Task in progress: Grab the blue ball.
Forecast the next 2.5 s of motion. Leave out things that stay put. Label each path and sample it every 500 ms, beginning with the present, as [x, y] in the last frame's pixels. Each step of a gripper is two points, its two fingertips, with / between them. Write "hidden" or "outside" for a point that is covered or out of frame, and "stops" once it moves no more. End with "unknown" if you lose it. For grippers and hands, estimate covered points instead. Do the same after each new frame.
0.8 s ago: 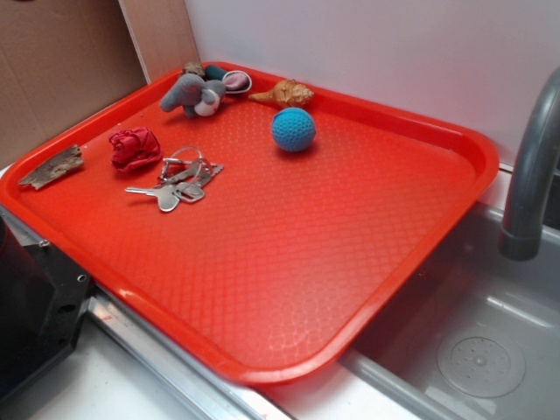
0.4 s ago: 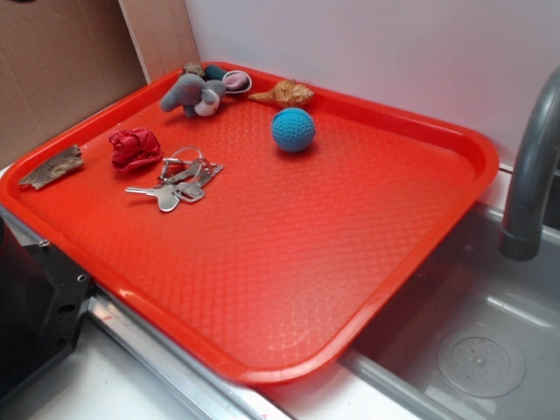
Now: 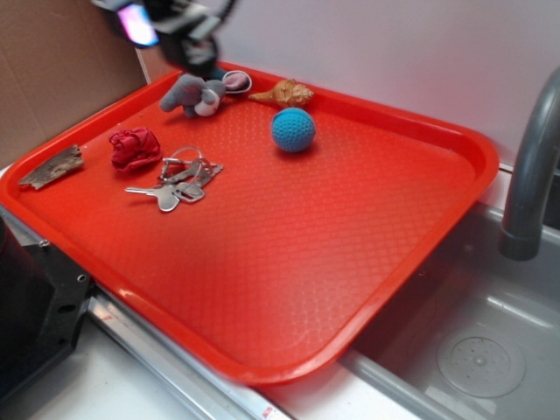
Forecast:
robot's right gripper: [142, 41]/[189, 58] [264, 59]/[309, 74] [278, 97]/[315, 123] [273, 124]/[305, 148] [268, 124]/[289, 142] [182, 37]/[205, 48]

